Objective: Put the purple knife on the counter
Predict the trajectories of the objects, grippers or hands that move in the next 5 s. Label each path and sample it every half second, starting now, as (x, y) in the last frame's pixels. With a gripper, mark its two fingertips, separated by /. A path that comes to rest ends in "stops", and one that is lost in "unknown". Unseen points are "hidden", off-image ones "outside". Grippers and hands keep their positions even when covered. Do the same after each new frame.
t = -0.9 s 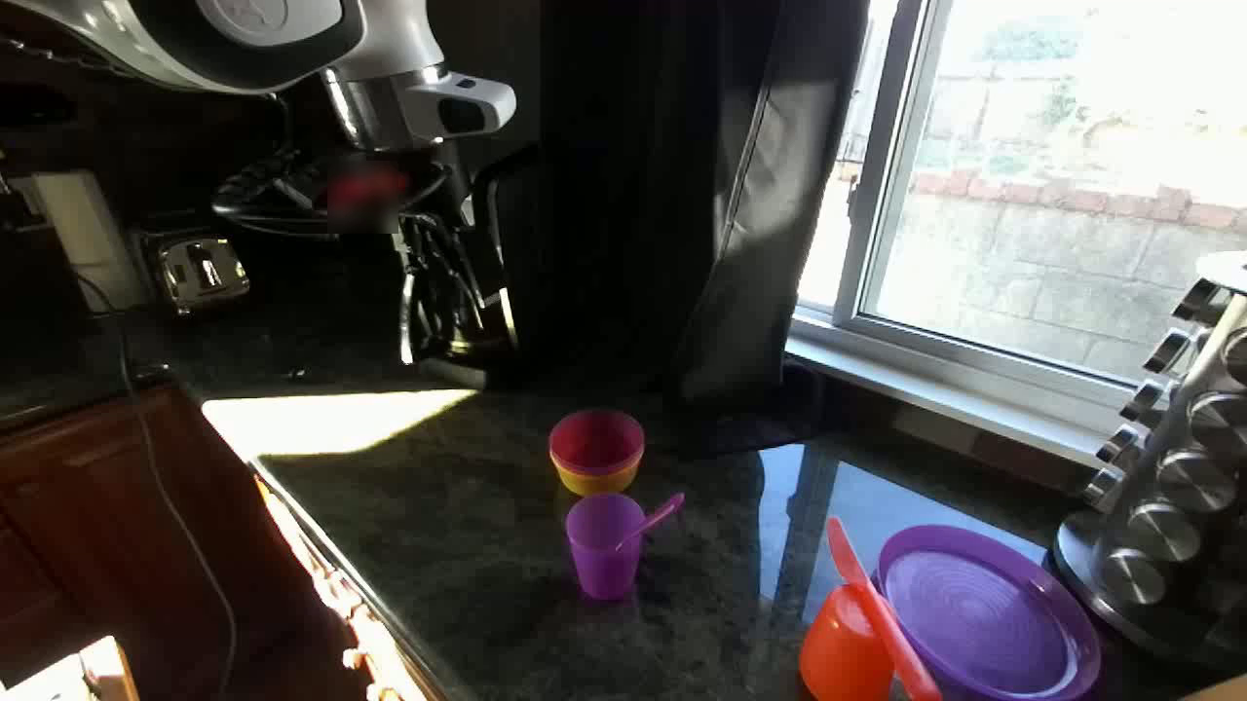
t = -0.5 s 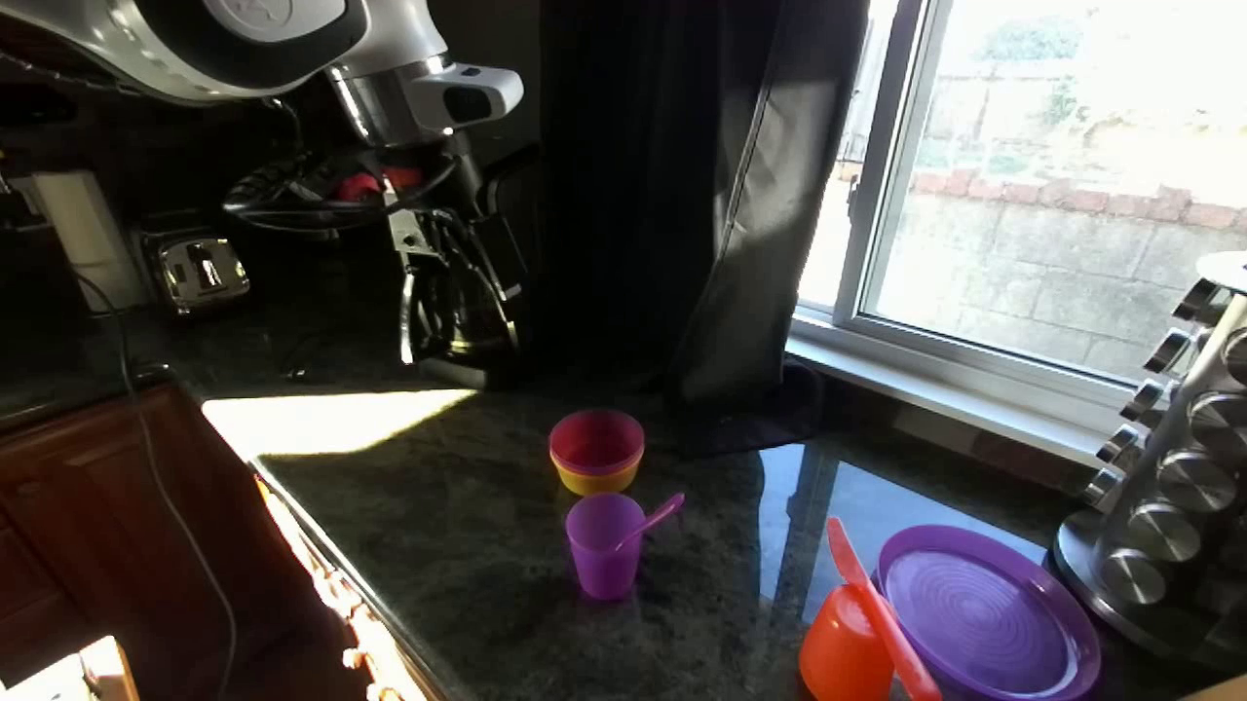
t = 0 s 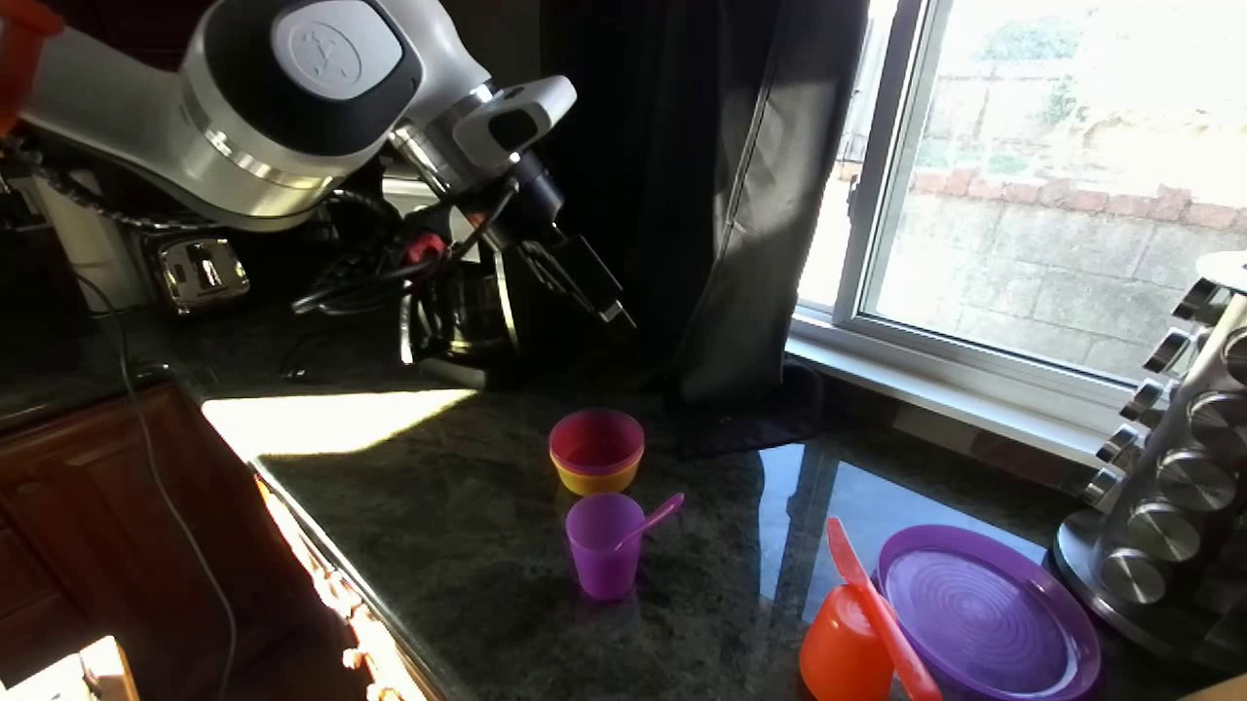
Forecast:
purple plastic knife: (635, 534) (635, 534) (635, 534) (635, 534) (635, 534) (635, 534) (635, 534) (640, 523) (647, 491) (672, 429) (705, 415)
gripper: (628, 334)/(592, 314) (634, 410)/(629, 381) (623, 430)/(630, 397) (631, 483)/(652, 437) (641, 522)/(656, 468) (644, 540)/(663, 484) (659, 537)/(670, 502) (665, 518)/(670, 504) (677, 474)/(680, 461) (703, 397)/(704, 386) (733, 386)/(736, 373)

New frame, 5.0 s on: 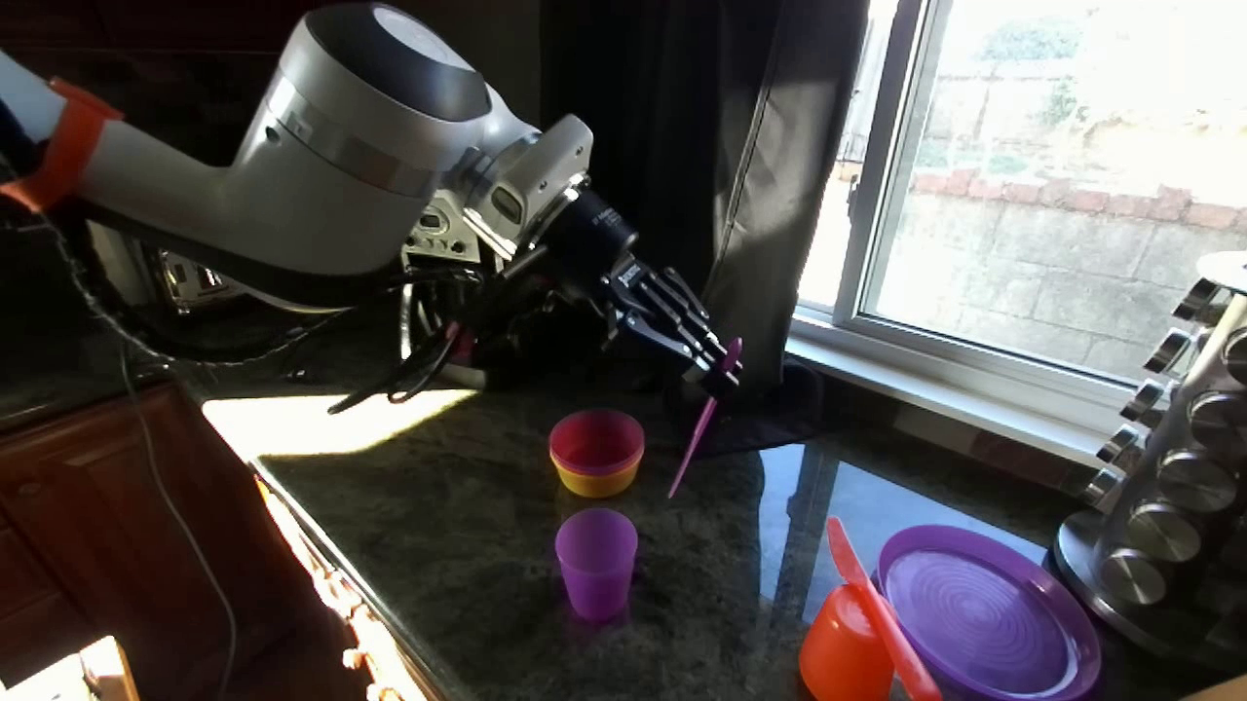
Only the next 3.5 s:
purple plastic knife: (705, 415) (684, 470) (690, 494) (710, 547) (718, 569) (725, 586) stops
gripper: (733, 386)/(736, 373) (709, 469)/(720, 453) (711, 504)/(726, 490) (721, 569)/(741, 556) (717, 591)/(748, 576) (703, 571)/(773, 533) (719, 520)/(764, 460) (727, 490)/(732, 417)

